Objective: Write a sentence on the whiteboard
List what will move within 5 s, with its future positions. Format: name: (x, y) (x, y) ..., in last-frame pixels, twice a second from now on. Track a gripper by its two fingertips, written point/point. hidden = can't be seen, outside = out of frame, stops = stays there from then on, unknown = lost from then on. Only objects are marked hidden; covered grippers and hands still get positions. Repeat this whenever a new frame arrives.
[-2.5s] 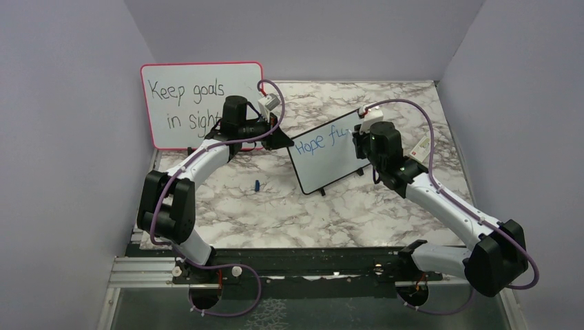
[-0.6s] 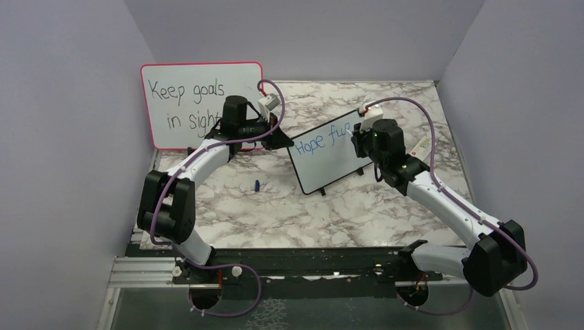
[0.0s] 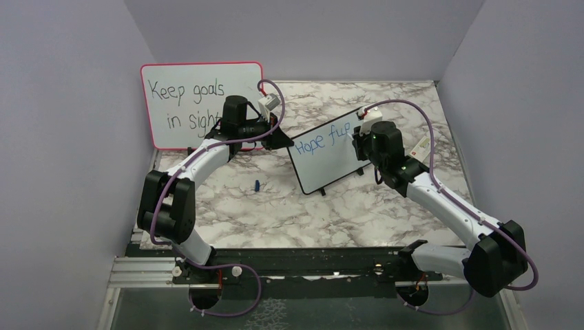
white marker with blue tip: (358, 139) (359, 139) (363, 138) (365, 136) (363, 129) (361, 126) (361, 127) (363, 134) (363, 138) (365, 137) (366, 134)
robot's right gripper: (354, 141)/(357, 140) (357, 140)/(360, 139) (360, 138)/(363, 137) (363, 133)/(366, 133) (361, 128)/(364, 127) (359, 124)/(362, 124) (359, 125)/(361, 124) (360, 133)/(362, 132) (361, 139)/(364, 138) (363, 138)/(365, 137) (366, 135)/(368, 134)

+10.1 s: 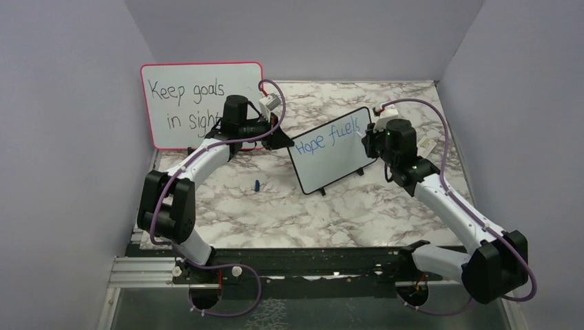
white marker with blue tip: (367, 138) (368, 146) (363, 156) (340, 175) (326, 184) (322, 179) (318, 178) (316, 178) stops
robot's right gripper: (364, 139)/(367, 138) (369, 141)/(372, 140) (363, 154)/(365, 153) (337, 173)/(340, 171) (323, 181)/(325, 179) (321, 175)/(323, 173) (319, 173)/(321, 172) (318, 172)/(321, 171) (320, 177)/(323, 176) (321, 183)/(324, 182) (321, 183)/(324, 181)

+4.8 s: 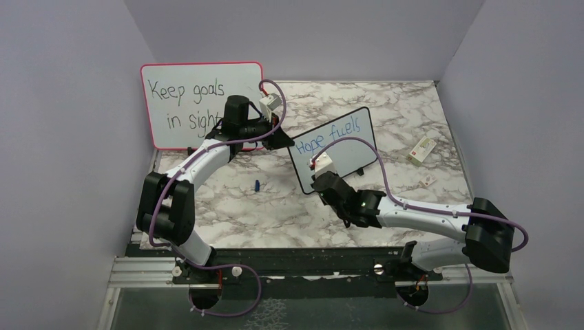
white marker with blue tip: (316, 182) (316, 182) (316, 181) (316, 181) (318, 177) (320, 178) (321, 179) (321, 180) (328, 174) stops
robot's right gripper: (321, 183)/(324, 181) (321, 182)/(324, 181) (322, 181)/(324, 179) (321, 178)/(323, 176) (323, 175)/(325, 174) (325, 176)/(327, 175) (325, 179)/(328, 177) (326, 181)/(329, 179) (330, 173)/(332, 172) stops

